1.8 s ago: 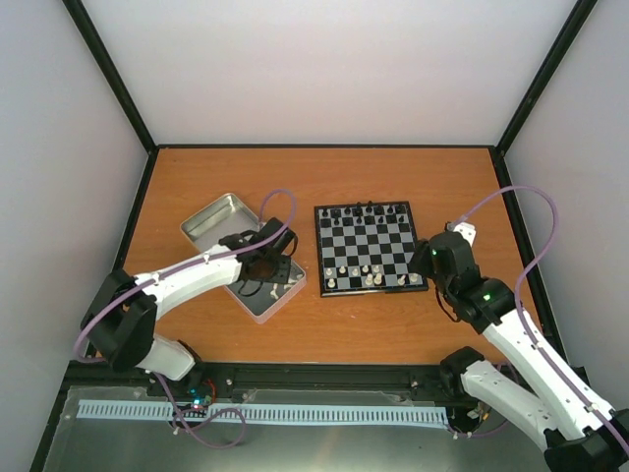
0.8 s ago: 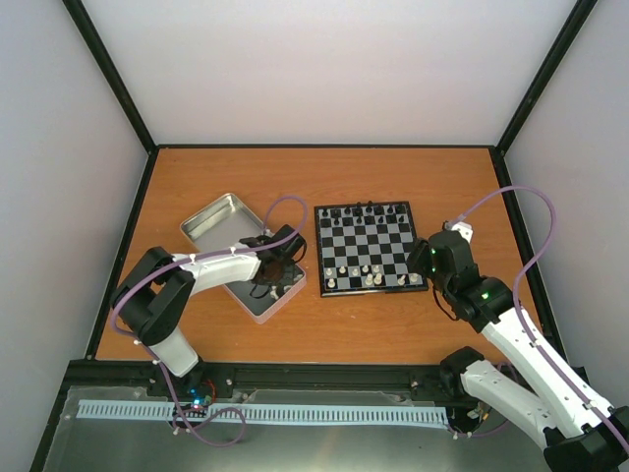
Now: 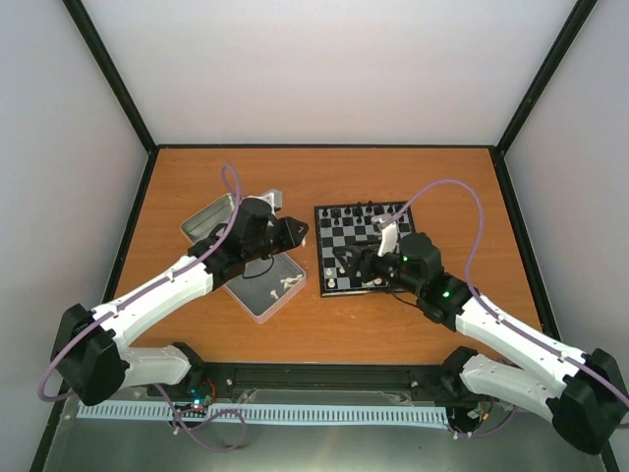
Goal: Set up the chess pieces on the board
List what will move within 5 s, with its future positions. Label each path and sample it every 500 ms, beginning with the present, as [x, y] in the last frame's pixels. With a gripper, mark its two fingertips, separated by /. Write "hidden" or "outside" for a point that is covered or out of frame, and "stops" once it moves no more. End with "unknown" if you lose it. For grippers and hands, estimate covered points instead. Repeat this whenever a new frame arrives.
white chess bishop: [304, 241] [307, 227] [312, 224] [314, 224] [331, 234] hidden hidden hidden hidden hidden hidden
left gripper: [307, 230]/[304, 236] [307, 215]/[304, 220] [312, 213]/[309, 219] [315, 213]/[310, 225] [297, 217]/[292, 236] [274, 231]/[271, 254] [268, 242]/[266, 268] [269, 246]/[267, 272] [270, 246]/[268, 273] [270, 248]/[267, 275] [268, 250]/[265, 277]
right gripper: [334, 250]/[347, 274] [317, 240]/[331, 262] [312, 233]/[326, 254] [315, 228]/[322, 240] [333, 236]/[336, 242] [350, 260]/[353, 265] [351, 274]/[355, 278] stops

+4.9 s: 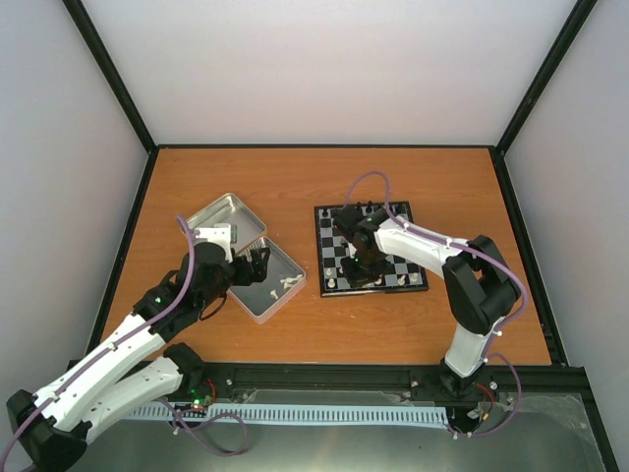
white chess pawn: [274, 294] [274, 294] [274, 294] [274, 294] [274, 294] [274, 294] [275, 296] hidden [290, 303] stops
white chess pawn: [287, 285] [287, 285] [287, 285] [287, 285] [287, 285] [287, 285] [291, 285] [298, 286] [304, 288] stops
pink-rimmed tin tray: [263, 280] [263, 280] [263, 280] [263, 280] [263, 280] [263, 280] [266, 284] [271, 289] stops
left gripper: [268, 250]/[265, 277] [268, 251]/[265, 278] [268, 251]/[265, 279] [269, 256]/[266, 281] [274, 267]/[270, 286] [279, 278]/[274, 292] [282, 291]/[277, 303] [292, 295]/[285, 308] [299, 288]/[293, 299] [298, 292]/[292, 301] [298, 294]/[293, 303]
right gripper: [350, 279]/[359, 281] [349, 278]/[358, 280] [348, 277]/[358, 280] [349, 274]/[358, 279] [353, 269]/[360, 277] [358, 263]/[361, 275] [359, 260]/[362, 273] [357, 258]/[360, 272] [350, 260]/[352, 273] stops

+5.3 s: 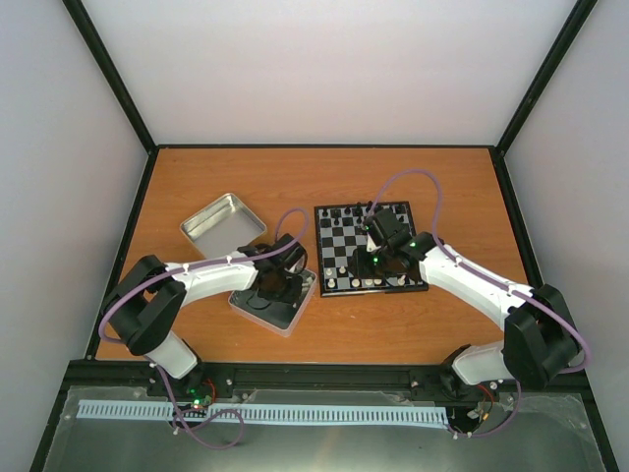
left gripper: [299, 294]/[294, 303] [291, 294]/[287, 302] [283, 294]/[280, 300] [284, 286]/[281, 292] [287, 277]/[285, 281] [290, 274]/[288, 278] [293, 277]/[291, 283] [289, 283]/[284, 292] [292, 285]/[287, 295] [295, 288]/[290, 297] [298, 290]/[293, 299]
right gripper: [349, 262]/[351, 275] [348, 262]/[350, 276] [348, 262]/[350, 276] [324, 268]/[328, 281] [293, 275]/[300, 287] [288, 278]/[294, 288] [294, 279]/[299, 289] [303, 279]/[309, 289] [305, 280]/[311, 290] stops

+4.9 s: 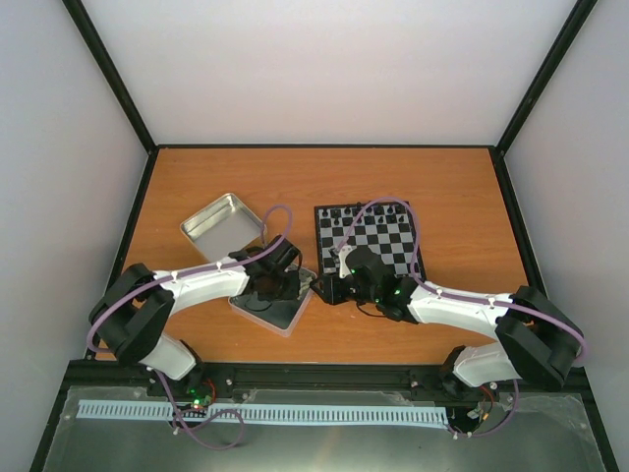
left gripper: [298, 290]/[293, 299] [300, 289]/[293, 298] [300, 290]/[294, 297] [300, 289]/[295, 295] [303, 287]/[297, 294] [306, 285]/[299, 292] [307, 284]/[299, 291] [308, 284]/[300, 291] [308, 284]/[301, 291] [296, 277]/[292, 282] [275, 256]/[273, 261]
right gripper: [310, 282]/[316, 292] [310, 282]/[316, 292] [315, 282]/[320, 293] [324, 283]/[329, 295] [325, 282]/[331, 294] [327, 283]/[333, 295] [328, 283]/[334, 296] [329, 283]/[335, 296] [329, 283]/[335, 296] [322, 281]/[329, 294] [302, 270]/[307, 284]

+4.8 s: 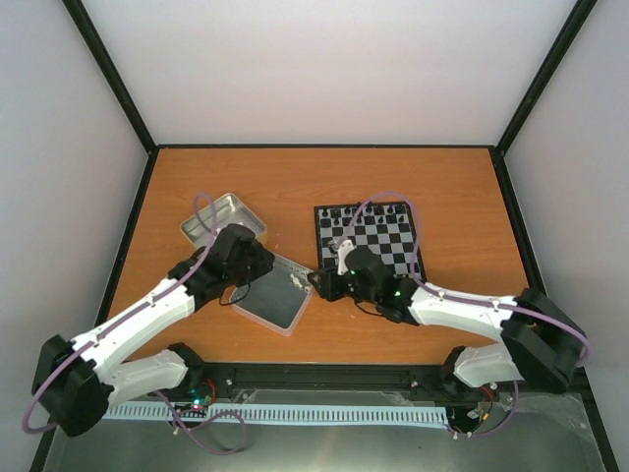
white chess pawn: hidden hidden hidden [280, 256] [285, 255] [326, 244] hidden hidden hidden [389, 268] [389, 268]
left gripper: [274, 258]/[272, 263] [276, 254]/[274, 258] [278, 252]/[275, 256] [280, 252]/[277, 257] [278, 250]/[274, 264] [276, 250]/[271, 269] [279, 244]/[275, 265] [281, 242]/[277, 265] [281, 242]/[278, 266] [282, 243]/[278, 267] [286, 251]/[281, 274]
right gripper: [308, 275]/[316, 289] [288, 258]/[288, 272] [280, 252]/[276, 264] [281, 255]/[279, 262] [286, 255]/[286, 259] [327, 244]/[328, 248] [378, 247]/[380, 251] [384, 253]/[388, 256] [386, 259]/[391, 260] [386, 264]/[393, 265] [384, 258]/[394, 260]

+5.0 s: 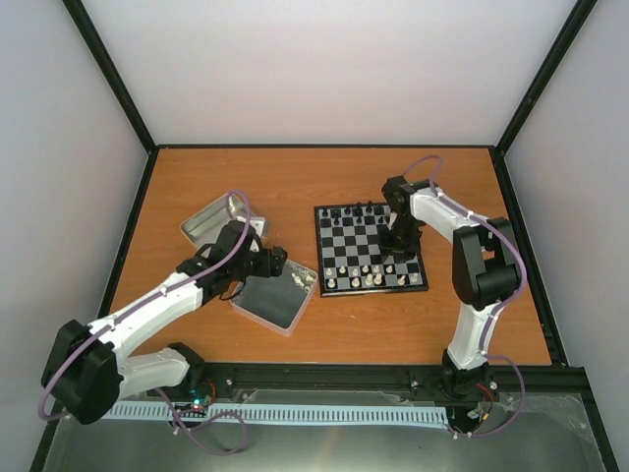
white chess pawn: [297, 280] [297, 280] [297, 280] [297, 280] [297, 281] [294, 284] [300, 256] [313, 247] [314, 244] [310, 240] [304, 238]
left gripper: [286, 252]/[281, 274] [299, 263]/[293, 276] [294, 272]/[276, 285] [298, 269]/[276, 285] [303, 269]/[284, 285] [297, 278]/[291, 282] [300, 251]/[296, 257] [313, 242]/[310, 249] [315, 240]/[311, 248] [313, 235]/[307, 251] [305, 225]/[297, 251]
right gripper: [383, 258]/[394, 260] [389, 226]/[396, 233] [404, 236]/[408, 246] [406, 242]/[410, 253] [407, 244]/[411, 255] [407, 244]/[411, 255] [362, 238]/[374, 257] [321, 246]/[325, 261] [314, 244]/[316, 251] [311, 242]/[312, 247] [308, 241]/[309, 245]

